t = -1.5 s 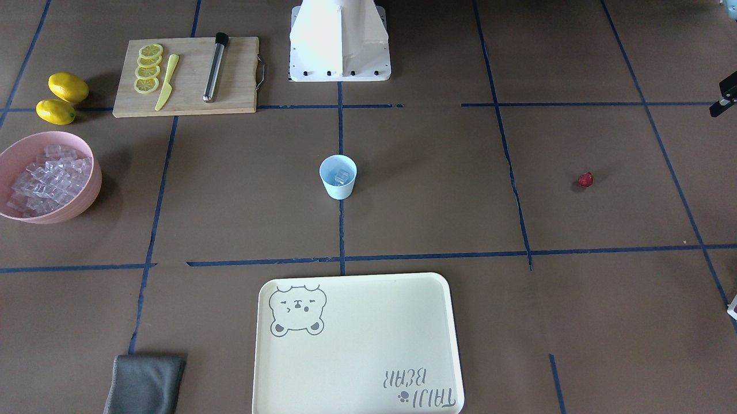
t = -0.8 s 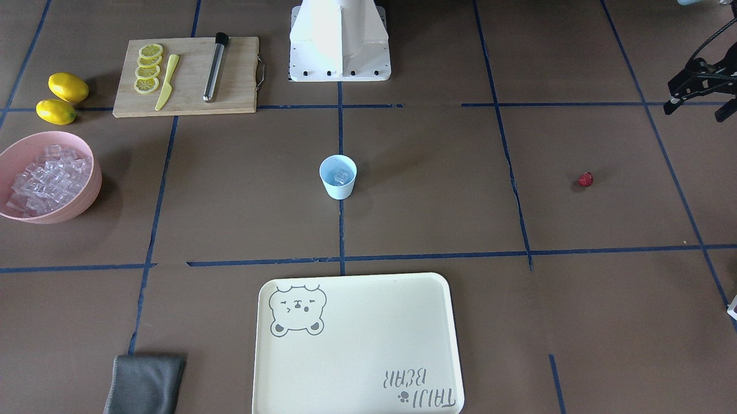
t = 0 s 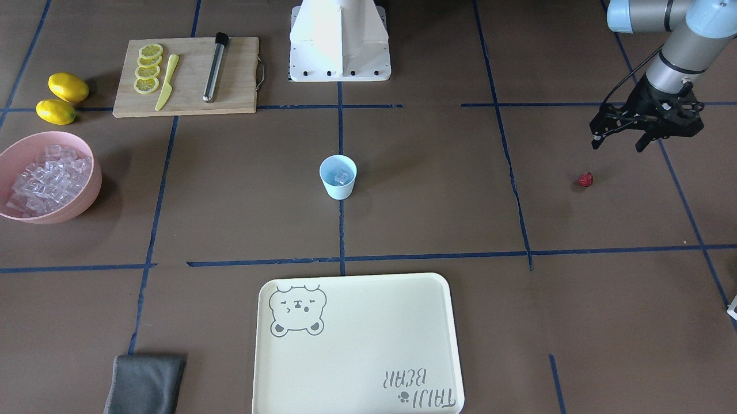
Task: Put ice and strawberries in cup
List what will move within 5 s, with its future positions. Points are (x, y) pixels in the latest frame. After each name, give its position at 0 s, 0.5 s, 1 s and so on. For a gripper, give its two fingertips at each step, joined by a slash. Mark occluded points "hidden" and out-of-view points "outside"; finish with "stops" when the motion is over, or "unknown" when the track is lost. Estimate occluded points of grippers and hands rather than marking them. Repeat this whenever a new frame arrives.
red strawberry: (585, 179) (585, 179) (585, 179) (585, 179) (585, 179) (585, 179) (582, 168) (579, 157) (562, 142) (518, 121) (471, 106)
robot's left gripper: (638, 149)/(597, 146) (611, 180)/(573, 177) (609, 185)/(571, 184) (610, 183)/(572, 182) (610, 183)/(572, 182) (606, 181)/(571, 180) (596, 182)/(572, 182) (583, 171)/(570, 170) (581, 130)/(567, 129) (560, 109)/(544, 108) (479, 109)/(463, 109)

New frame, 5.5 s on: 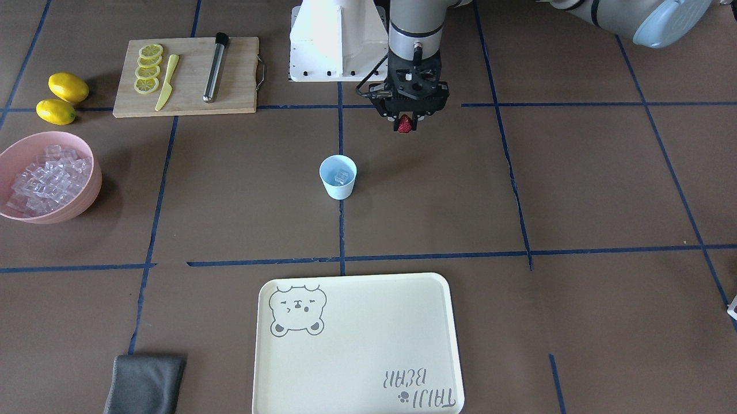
red strawberry: (404, 124) (369, 145) (336, 164) (335, 171) (334, 179) stops
robot's left gripper: (412, 128)/(396, 128) (359, 147)/(344, 148) (344, 164)/(329, 165) (348, 164)/(322, 165) (357, 157)/(314, 160) (424, 153)/(379, 150) (559, 164)/(508, 157) (701, 156)/(648, 151) outside/(726, 131) outside outside

